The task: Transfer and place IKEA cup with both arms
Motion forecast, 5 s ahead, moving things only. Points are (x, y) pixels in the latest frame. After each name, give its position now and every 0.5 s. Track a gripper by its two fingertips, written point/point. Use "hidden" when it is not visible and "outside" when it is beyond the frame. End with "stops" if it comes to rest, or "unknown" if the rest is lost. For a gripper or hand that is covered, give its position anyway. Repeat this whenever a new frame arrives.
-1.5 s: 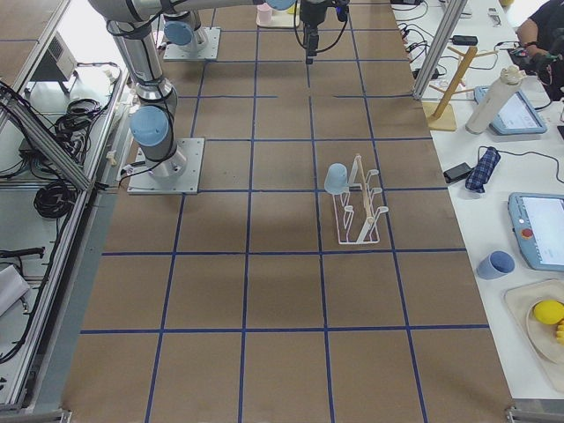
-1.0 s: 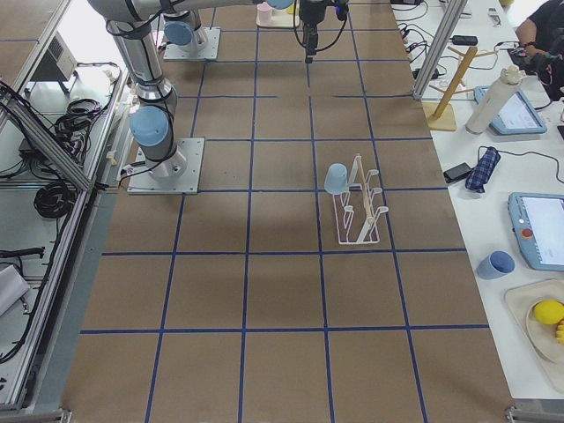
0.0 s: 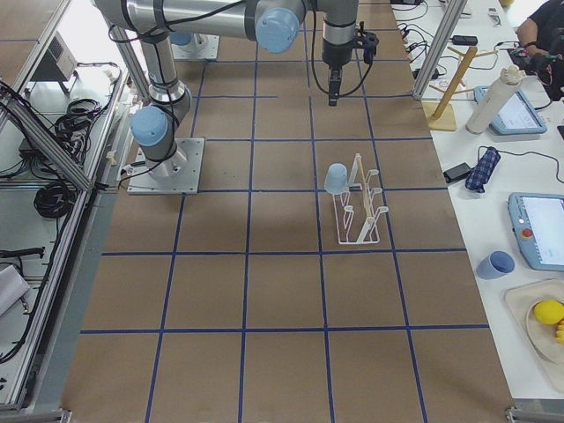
light blue cup: (336, 179) (336, 179) (336, 179) (337, 177) (339, 175) (340, 173) (331, 134) (325, 108) hidden hidden hidden
robot's left gripper: outside outside outside outside outside outside outside outside outside outside (296, 0)/outside
robot's right gripper: (334, 85)/(333, 105) (341, 131)/(342, 151) (339, 158)/(342, 177) (336, 166)/(338, 185) (338, 168)/(340, 184) (342, 163)/(344, 176) (337, 132)/(339, 146) (324, 77)/(325, 95) (322, 35)/(322, 55) outside/(321, 16) outside

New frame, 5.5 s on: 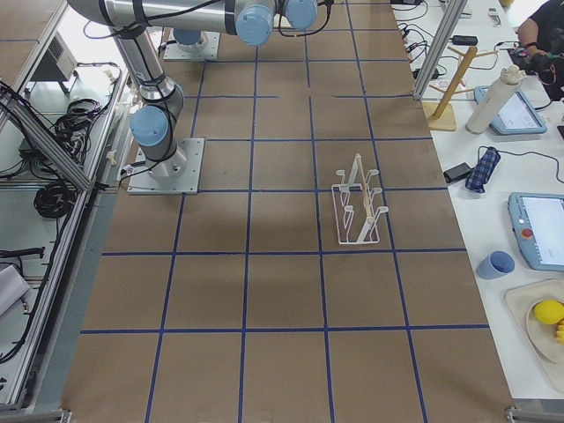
robot's left gripper: (293, 1)/outside outside outside outside outside outside outside outside (289, 2)/(289, 2) stops
robot's right gripper: outside outside outside outside outside outside outside outside/(305, 5) (299, 20)/(298, 48) (296, 52)/(294, 74) (310, 59)/(311, 77)

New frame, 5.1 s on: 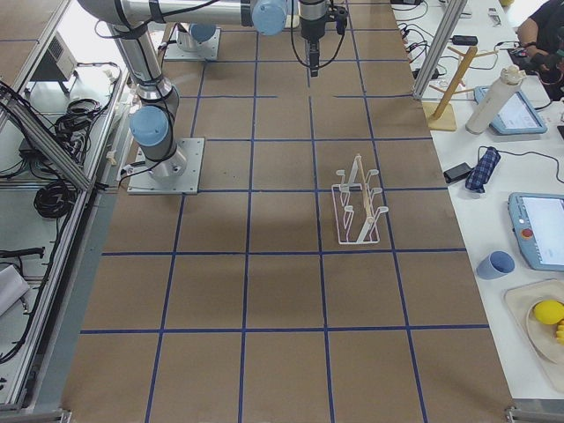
robot's left gripper: outside (290, 6)/(290, 6) (290, 9)/(290, 10) (290, 10)/(290, 11) (296, 2)/(294, 7) outside outside outside outside stops

